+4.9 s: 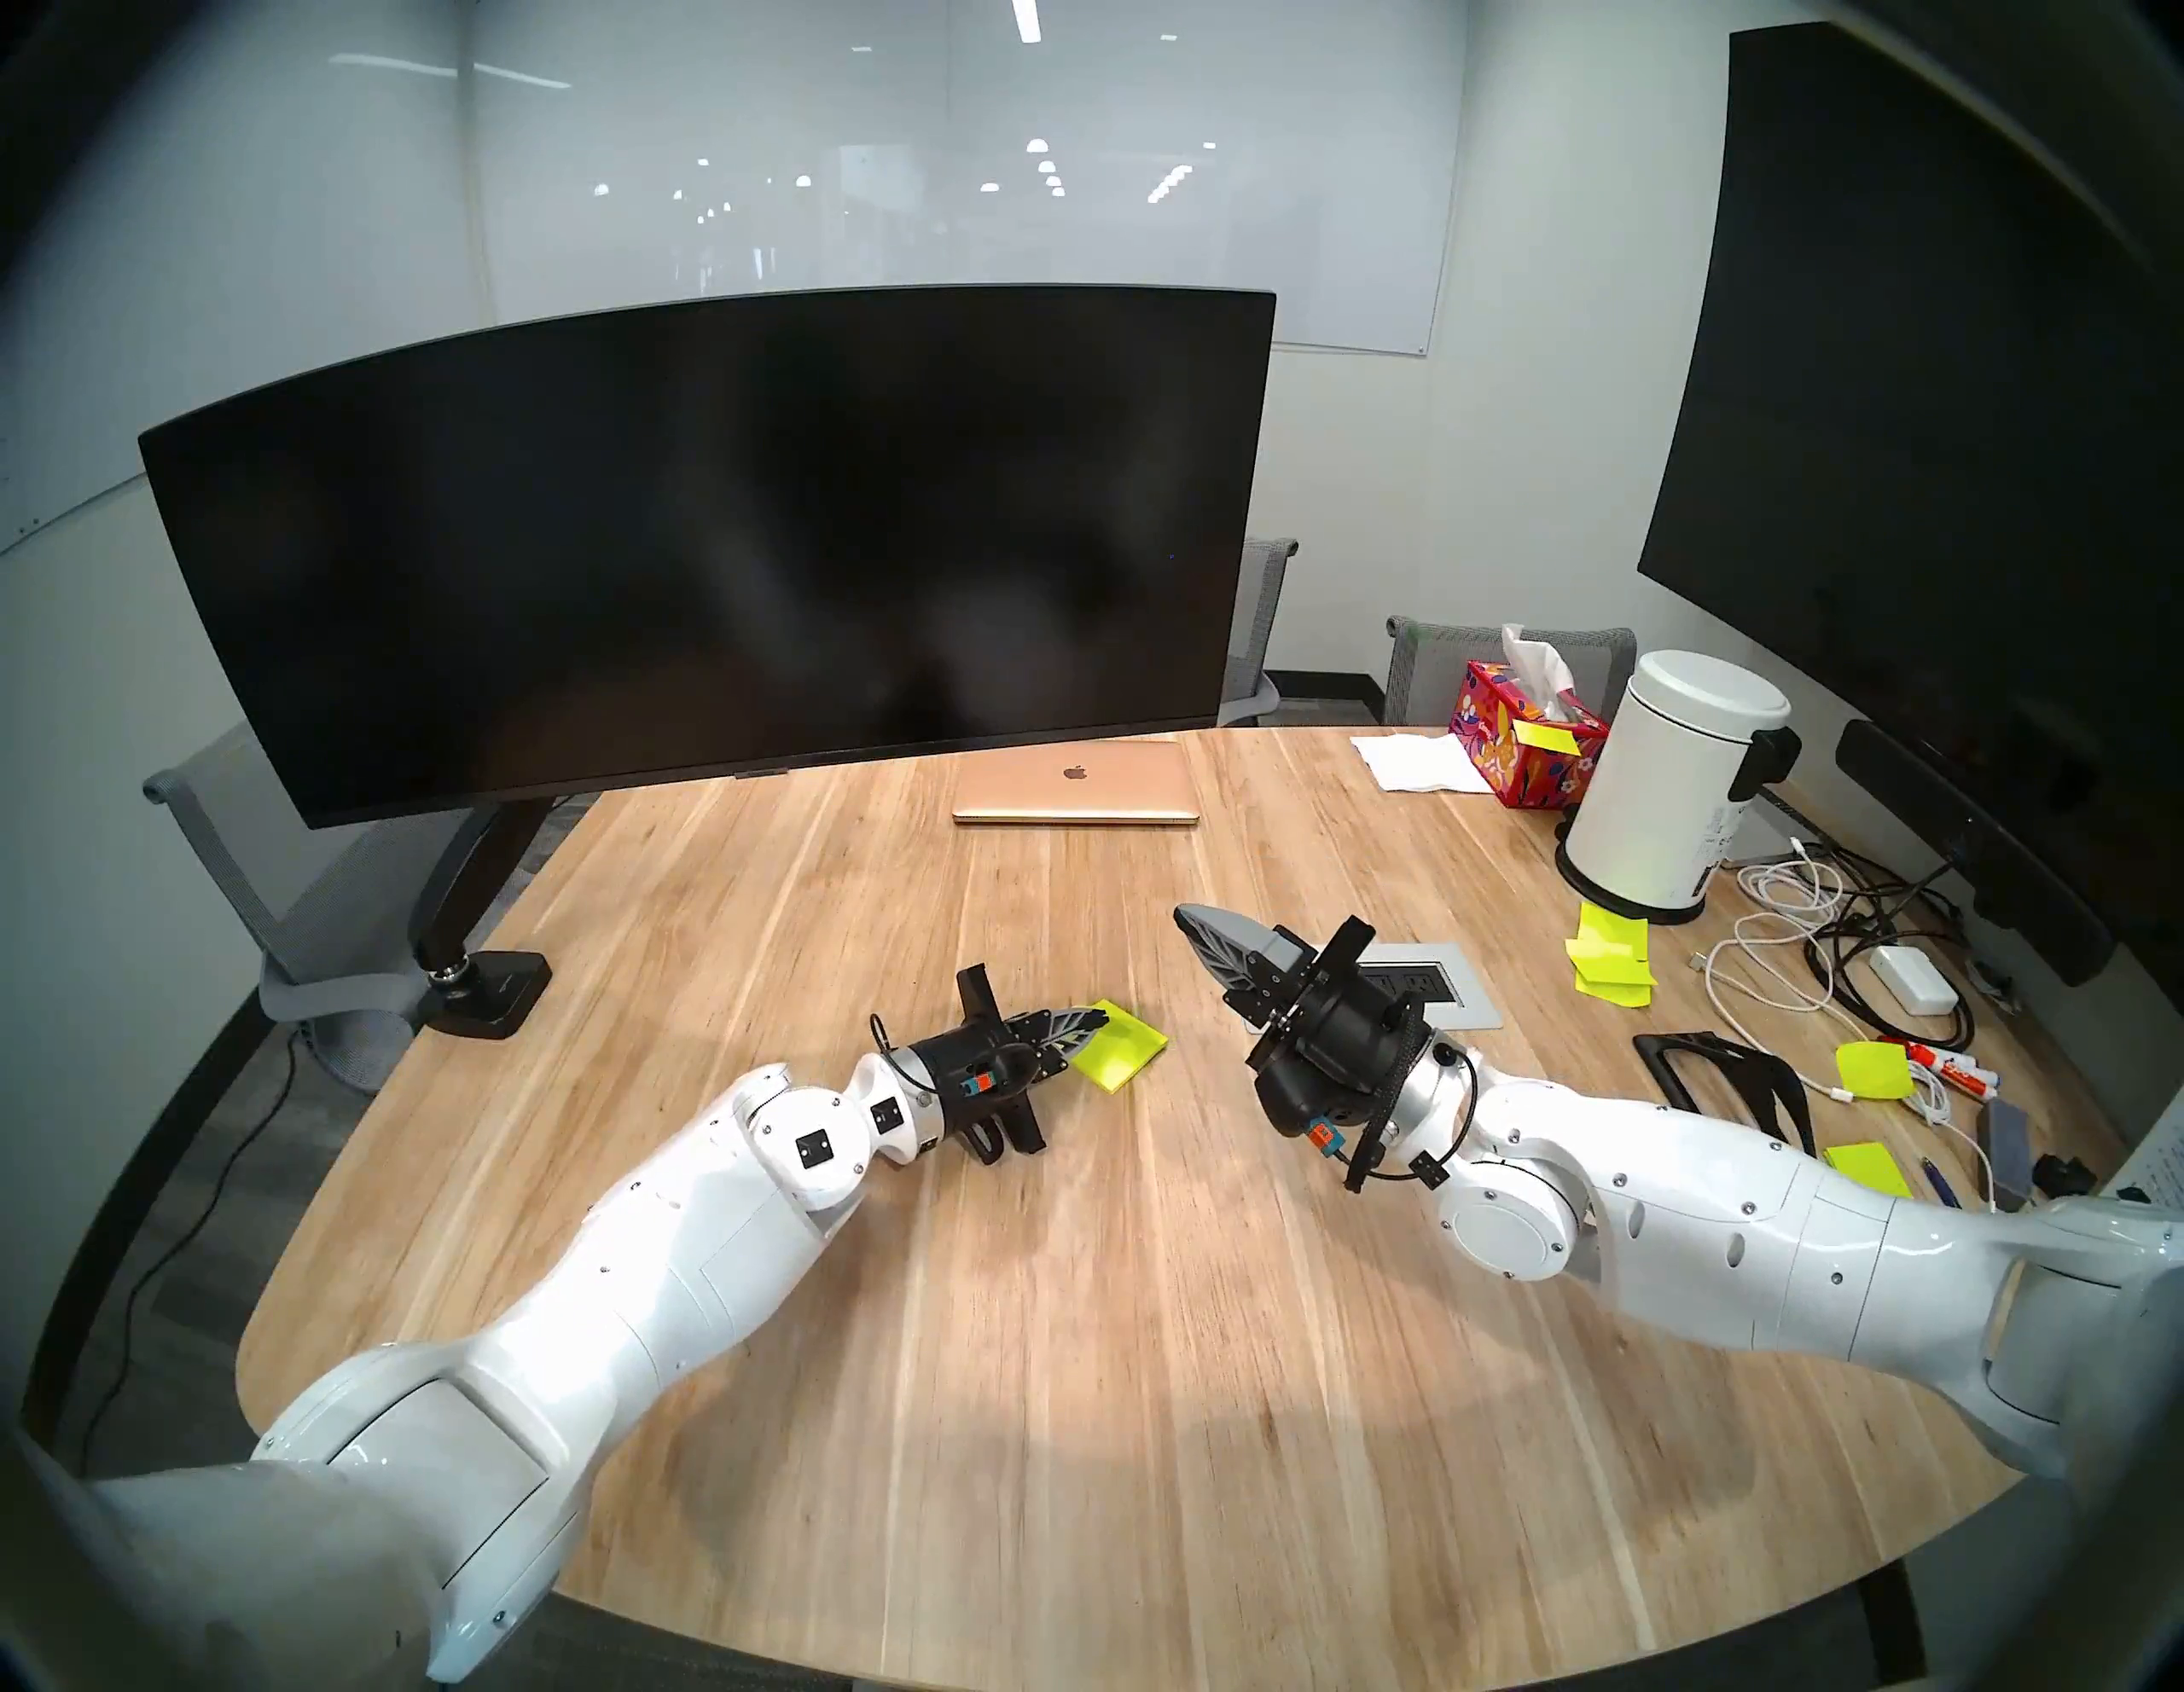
robot's right gripper: (1185, 904)/(1184, 907) (1164, 929)/(1163, 931) (1161, 928)/(1160, 932) (1161, 938)/(1160, 941) (1141, 956)/(1140, 959) (1132, 976)/(1132, 978) (1142, 994)/(1143, 997) (1142, 993)/(1142, 995) (1141, 1002)/(1141, 1005) stops

